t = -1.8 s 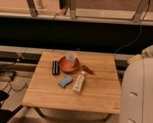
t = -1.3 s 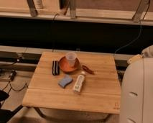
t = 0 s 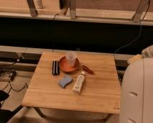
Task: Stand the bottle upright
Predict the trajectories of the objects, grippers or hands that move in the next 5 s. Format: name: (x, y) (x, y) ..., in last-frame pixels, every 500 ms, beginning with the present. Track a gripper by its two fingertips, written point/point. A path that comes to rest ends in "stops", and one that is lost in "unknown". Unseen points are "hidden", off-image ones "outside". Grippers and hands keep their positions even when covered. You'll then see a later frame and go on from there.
robot's right gripper: (141, 60)/(128, 64) (140, 60)/(127, 65) (123, 65)/(114, 75) (102, 73)/(98, 87) (93, 73)/(91, 87) (97, 75)/(93, 88) (96, 70)/(85, 77) (95, 69)/(83, 75) (87, 73)/(76, 81) (82, 75)/(69, 82) (82, 74)/(69, 80)

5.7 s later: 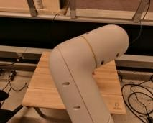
white plastic bottle: hidden hidden hidden hidden (80, 83) (82, 83) (82, 83) hidden (82, 73) (78, 68) (76, 69)
robot's right gripper: (84, 76)/(71, 80) (85, 77)/(72, 79) (84, 77)/(71, 80) (85, 75)/(72, 78) (85, 76)/(73, 78) (80, 76)/(77, 76) (79, 74)/(78, 74) (79, 67)/(78, 67) (80, 62)/(79, 62) (73, 58)/(73, 58) (72, 59)/(71, 59)

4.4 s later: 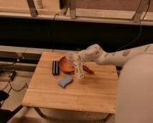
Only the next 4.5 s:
white plastic bottle: (79, 68) (76, 68) (76, 69) (80, 70) (78, 70) (76, 71) (79, 70) (81, 68) stops
robot's right gripper: (75, 58)/(74, 58) (72, 59)/(71, 59) (73, 58)/(72, 59) (80, 59)/(79, 60) (78, 59)/(78, 59) (76, 62)/(75, 62) (79, 59)/(78, 59) (80, 58)/(79, 59) (82, 57)/(77, 60) (85, 56)/(74, 62)

